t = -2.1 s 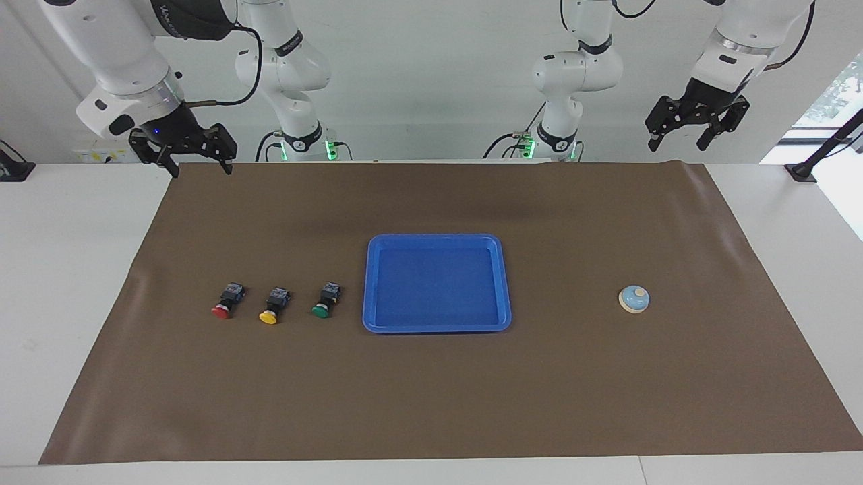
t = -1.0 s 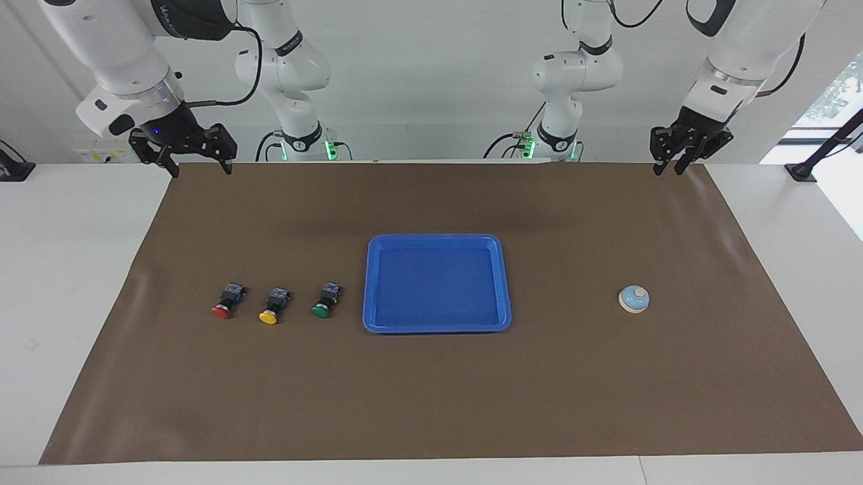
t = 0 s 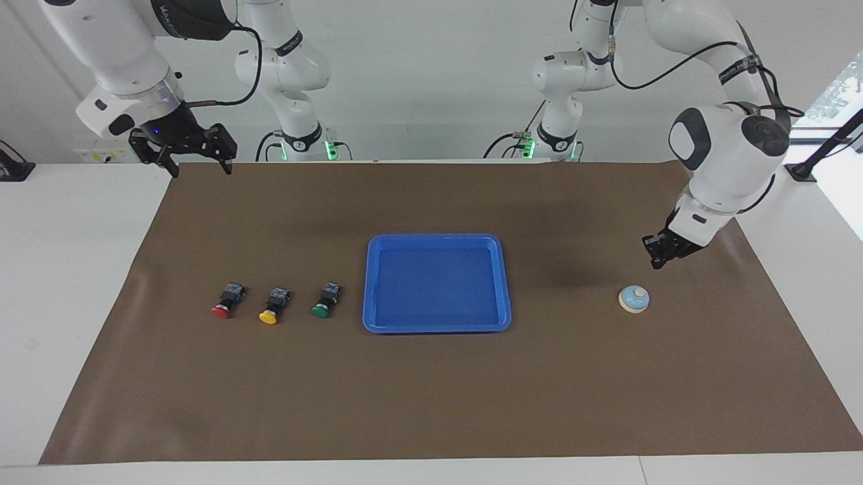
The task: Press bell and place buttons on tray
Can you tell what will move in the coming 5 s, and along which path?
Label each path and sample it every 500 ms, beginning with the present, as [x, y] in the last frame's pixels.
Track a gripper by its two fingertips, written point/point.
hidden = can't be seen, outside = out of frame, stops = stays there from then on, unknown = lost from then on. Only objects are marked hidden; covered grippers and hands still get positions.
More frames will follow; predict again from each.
robot's left gripper: [656, 266]/[657, 266] [644, 285]/[644, 285] [639, 291]/[639, 291] [639, 292]/[640, 292] [669, 239]/[669, 239] [666, 179]/[693, 178] [657, 167]/[700, 165] [661, 160]/[705, 158] [666, 145]/[711, 143] stops
robot's right gripper: [178, 173]/[227, 170] [176, 173]/[226, 170] [175, 173]/[224, 170] [175, 173]/[224, 170] [175, 173]/[224, 170] [188, 179]/[237, 178] [242, 205]/[288, 205] [286, 251]/[327, 255] [304, 279]/[341, 285] [314, 293]/[351, 299] [314, 294]/[348, 300]

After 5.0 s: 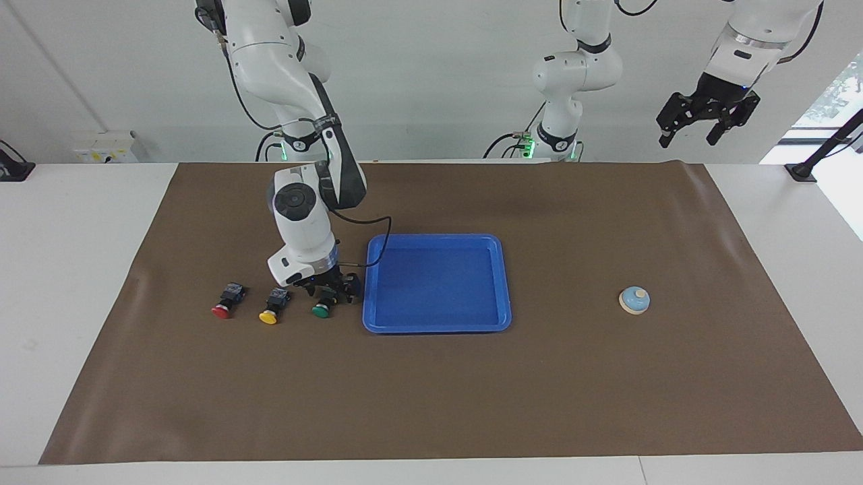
green push button: [325, 300] [325, 300] [325, 300] [323, 300] [323, 299] [335, 291] [388, 278] [401, 283] stops
robot's right gripper: [313, 294]/[348, 300] [315, 293]/[348, 299] [317, 295]/[343, 300] [316, 297]/[336, 301] [319, 298]/[334, 301] [333, 287]/[349, 289] [383, 278]/[399, 278] [395, 284]/[410, 283] [391, 278]/[419, 280] [371, 264]/[408, 268] [304, 277]/[341, 286]

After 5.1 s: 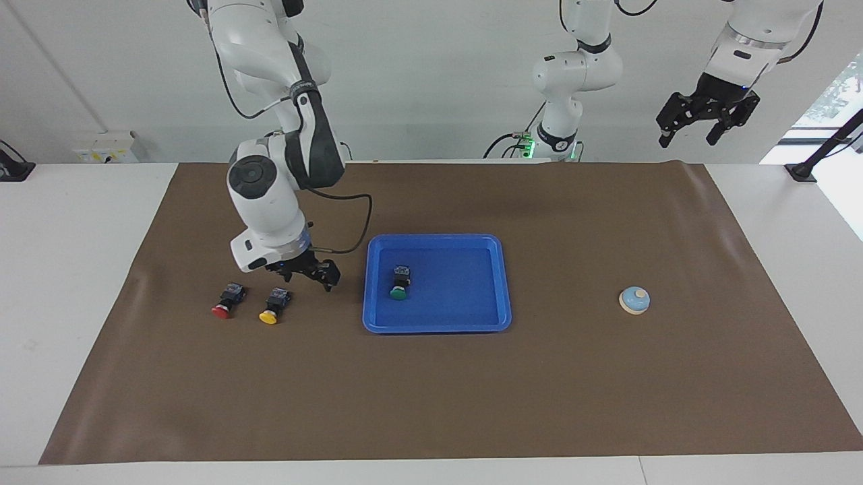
yellow push button: [274, 306] [274, 306] [274, 306] [274, 306] [274, 306] [273, 306] [273, 305] [309, 291] [378, 272] [428, 267] [430, 277]
robot's right gripper: [291, 279]/[328, 288] [260, 286]/[294, 297] [263, 290]/[296, 300] [265, 295]/[297, 304] [263, 297]/[293, 306] [263, 300]/[291, 309] [270, 304]/[284, 308] [292, 290]/[307, 294] [385, 259]/[402, 262] [425, 266]/[440, 268] [423, 275]/[438, 278]

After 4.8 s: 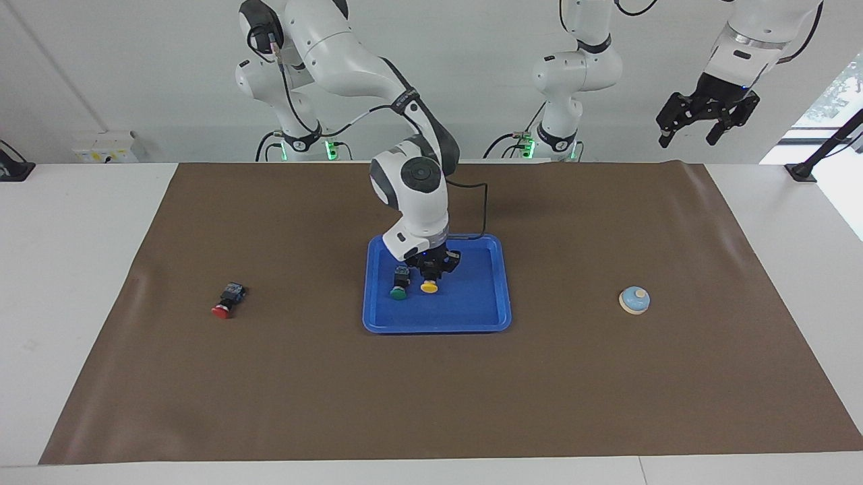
red push button: [228, 300] [228, 300] [228, 300] [228, 300] [228, 300] [228, 300] [228, 300] [228, 301] [229, 302] [236, 300] [280, 286]
robot's right gripper: [424, 274]/[439, 276] [422, 275]/[437, 278] [413, 269]/[447, 276] [351, 261]/[388, 273] [256, 271]/[294, 284] [211, 281]/[246, 293] [213, 289]/[246, 301] [218, 296]/[249, 307] [225, 299]/[242, 305] [228, 298]/[242, 302] [277, 283]/[294, 287]

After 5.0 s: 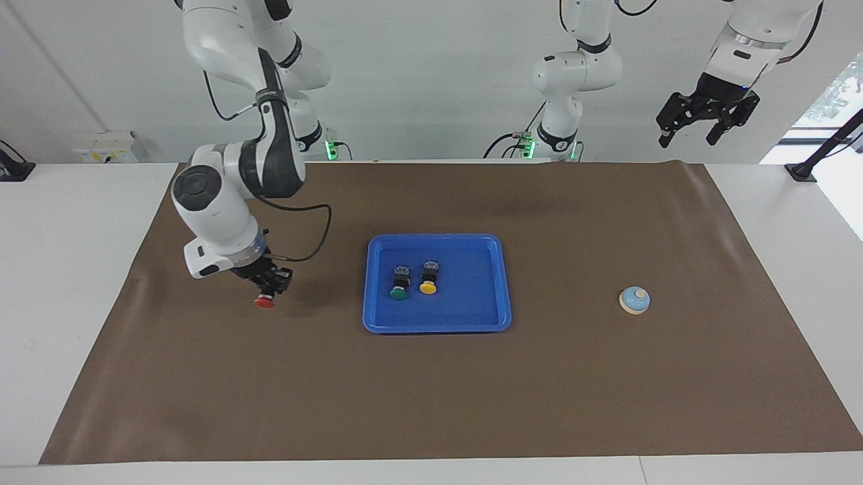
red push button: [268, 290] [386, 260] [452, 249] [454, 264] stops
robot's left gripper: [666, 145]/[710, 143] [666, 145]/[710, 143] [666, 145]/[710, 143] [665, 145]/[710, 143] [670, 143]/[714, 140] [670, 157]/[712, 154] [681, 231]/[686, 231] [663, 277]/[663, 277] [649, 286]/[649, 286] [640, 288]/[641, 288] [638, 294]/[639, 294]
robot's right gripper: [268, 285]/[284, 290] [379, 254]/[395, 257] [447, 251]/[462, 253] [447, 264]/[462, 266] [439, 260]/[469, 265] [418, 258]/[453, 265] [338, 234]/[377, 242] [219, 207]/[265, 204] [188, 161]/[236, 160] [179, 157]/[229, 157] [174, 156]/[224, 157]

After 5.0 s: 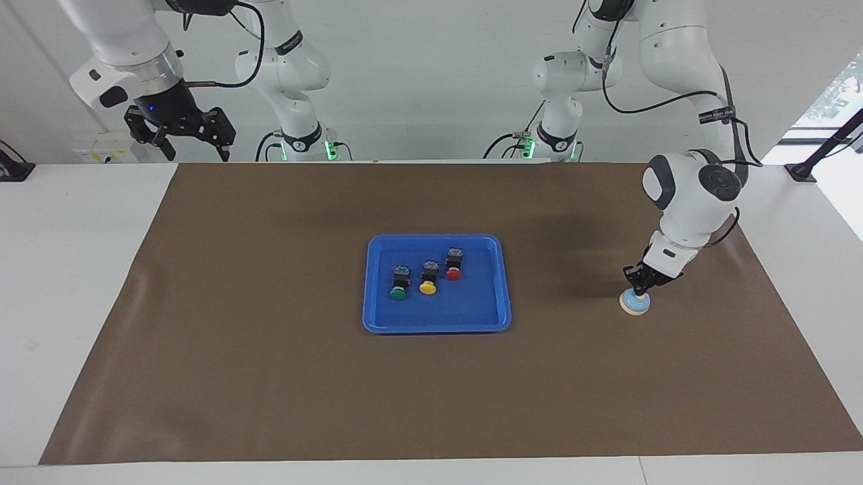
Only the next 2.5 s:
robot's left gripper: [638, 294]/[639, 294] [664, 264]/[665, 264] [673, 176]/[706, 173] [664, 171]/[708, 168] [650, 172]/[693, 171] [649, 171]/[692, 170]

